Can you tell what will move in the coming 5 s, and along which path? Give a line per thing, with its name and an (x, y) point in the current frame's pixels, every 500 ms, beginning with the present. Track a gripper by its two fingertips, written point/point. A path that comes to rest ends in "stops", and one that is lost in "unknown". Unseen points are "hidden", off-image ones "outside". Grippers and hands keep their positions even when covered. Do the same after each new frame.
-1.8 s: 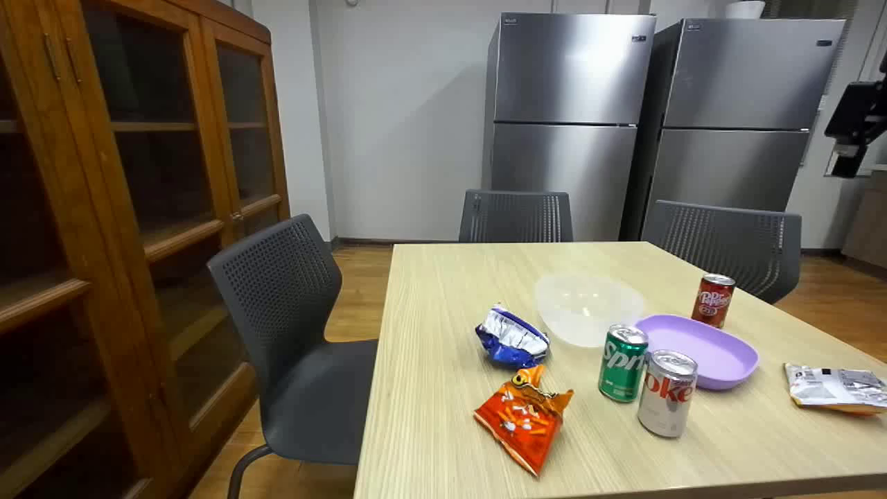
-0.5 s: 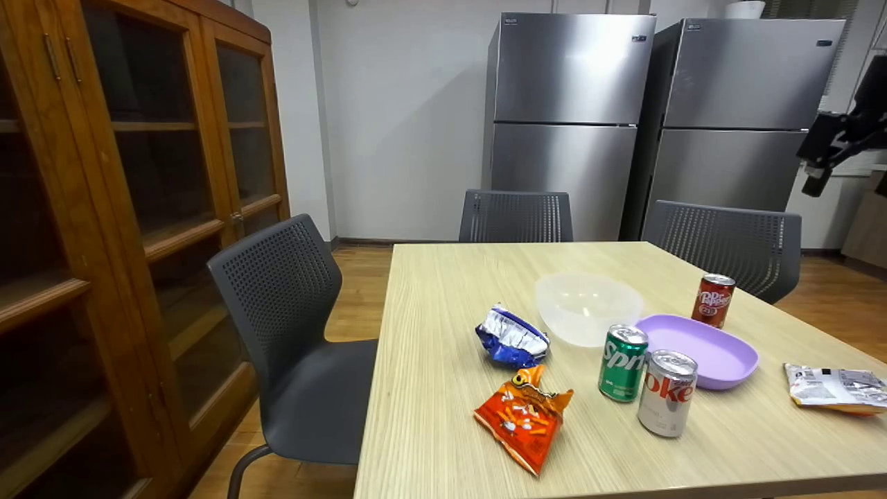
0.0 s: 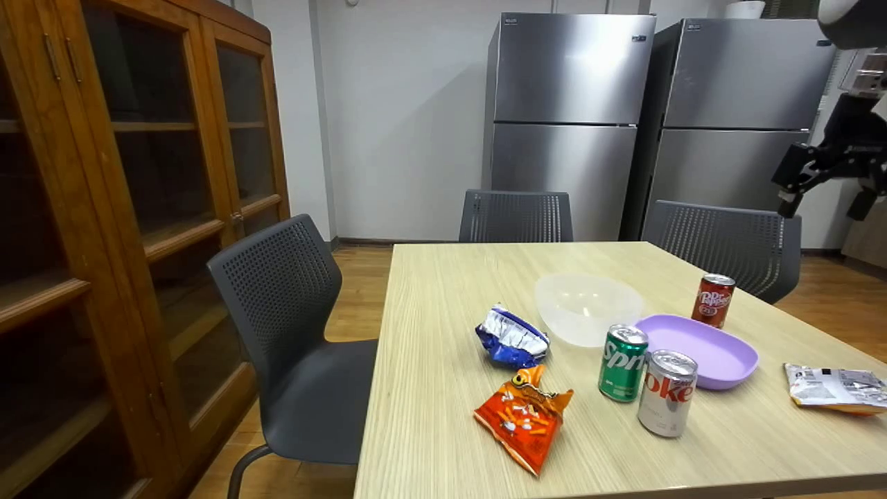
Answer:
Dr Pepper can: (712, 302) (712, 302) (712, 302) (712, 302) (712, 302) (712, 302) (712, 301) (711, 297) (709, 282) (708, 280) (701, 295)
gripper: (850, 217)/(789, 218) (814, 232)/(757, 233) (783, 248)/(730, 248) (766, 265)/(715, 265) (759, 275)/(709, 273) (752, 285)/(703, 284) (741, 290)/(701, 290) (730, 287)/(698, 286) (729, 262)/(698, 261) (731, 269)/(699, 268) (724, 287)/(691, 286)

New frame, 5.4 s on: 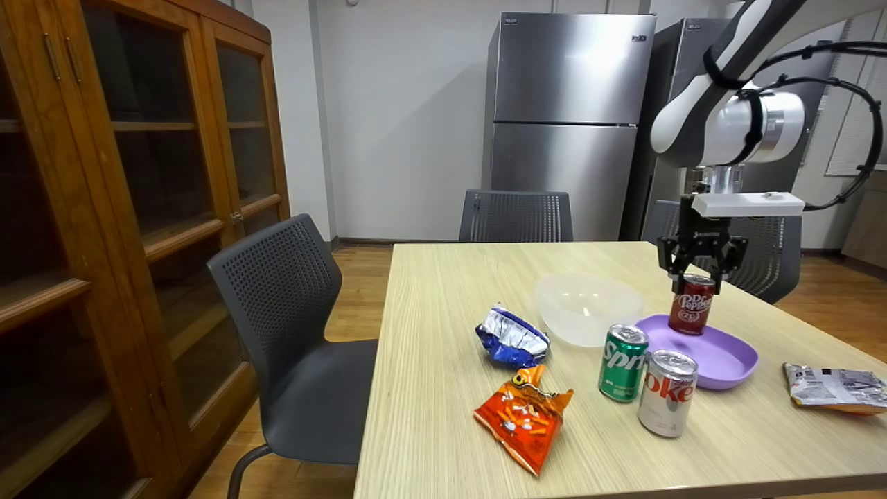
gripper: (712, 293)/(680, 294) (707, 297)/(675, 298) (703, 299)/(672, 300) (700, 299)/(668, 300) (703, 298)/(665, 299) (716, 278)/(669, 280) (742, 278)/(690, 280) (761, 282)/(705, 285) (745, 292)/(688, 298) (714, 298)/(659, 310) (695, 308)/(641, 323)

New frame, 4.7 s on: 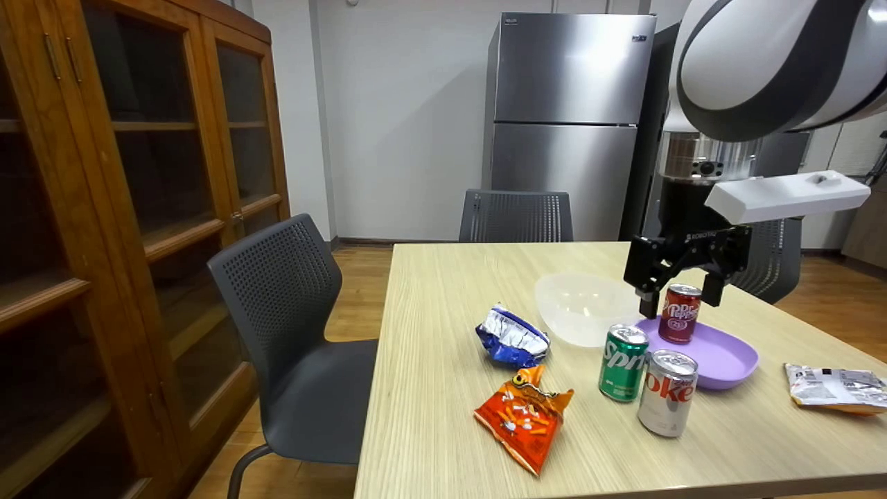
green Sprite can: (622, 363) (622, 363) (622, 363) (622, 363) (621, 362) (620, 358) (626, 341) (644, 324) (672, 320) (698, 313) (716, 310)
gripper: (705, 301)/(651, 315) (691, 314)/(637, 329) (680, 329)/(626, 344) (662, 330)/(610, 343) (646, 339)/(603, 350) (636, 339)/(602, 347) (639, 323)/(604, 330) (662, 306)/(625, 310) (694, 305)/(655, 306) (721, 300)/(681, 299) (737, 298)/(698, 297)

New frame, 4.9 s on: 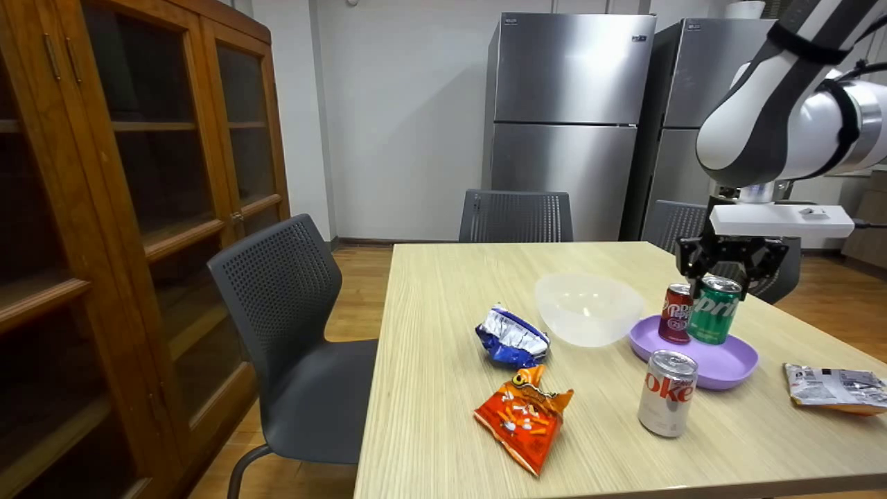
green Sprite can: (714, 309) (726, 315) (728, 323) (727, 326) stops
gripper: (736, 297)/(696, 296) (748, 304)/(709, 303) (749, 310)/(710, 310) (753, 307)/(705, 307) (759, 289)/(703, 290) (782, 279)/(725, 282) (836, 289)/(785, 298) (880, 304)/(841, 322) (880, 308)/(843, 326) (867, 333)/(839, 353) (862, 347)/(840, 370)

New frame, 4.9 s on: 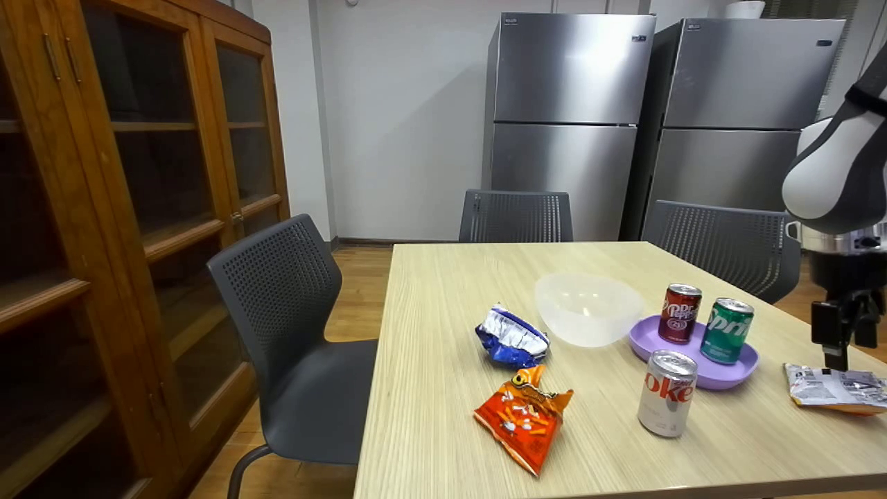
silver and orange snack bag: (837, 388) (837, 388) (837, 388) (837, 385) (840, 380) (830, 357) (812, 320) (793, 284) (745, 264) (682, 253) (626, 251)
gripper: (863, 346)/(841, 369) (858, 354)/(838, 377) (858, 362)/(844, 382) (856, 376)/(852, 382) (857, 378)/(857, 378) (857, 350)/(857, 350) (849, 308)/(849, 308) (817, 275)/(817, 275) (763, 257)/(763, 257) (698, 247)/(698, 248) (635, 247)/(635, 247)

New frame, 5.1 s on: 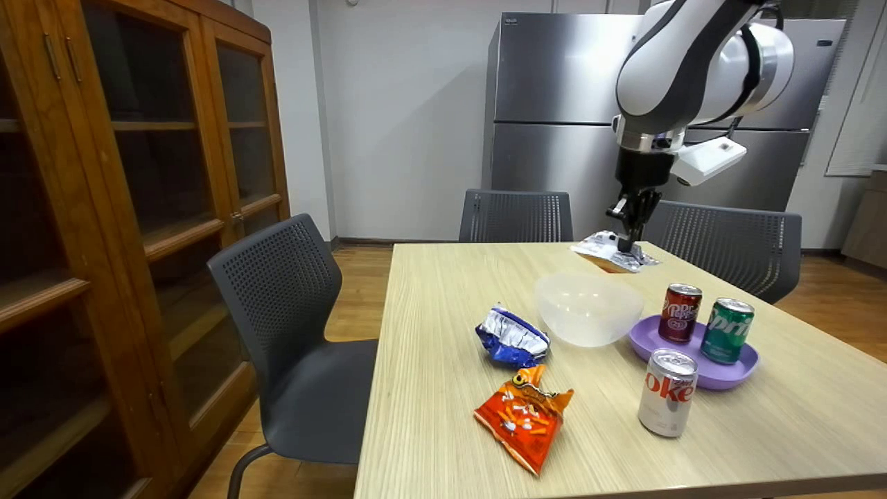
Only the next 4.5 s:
silver and orange snack bag: (613, 252) (602, 277) (592, 293) (586, 309) (584, 315) stops
gripper: (625, 249)/(625, 249) (612, 270)/(612, 270) (602, 288)/(602, 288) (593, 302)/(593, 302) (591, 311)/(591, 311) (596, 308)/(586, 315) (597, 286)/(570, 302) (591, 275)/(563, 294) (576, 283)/(551, 307) (554, 290)/(535, 317)

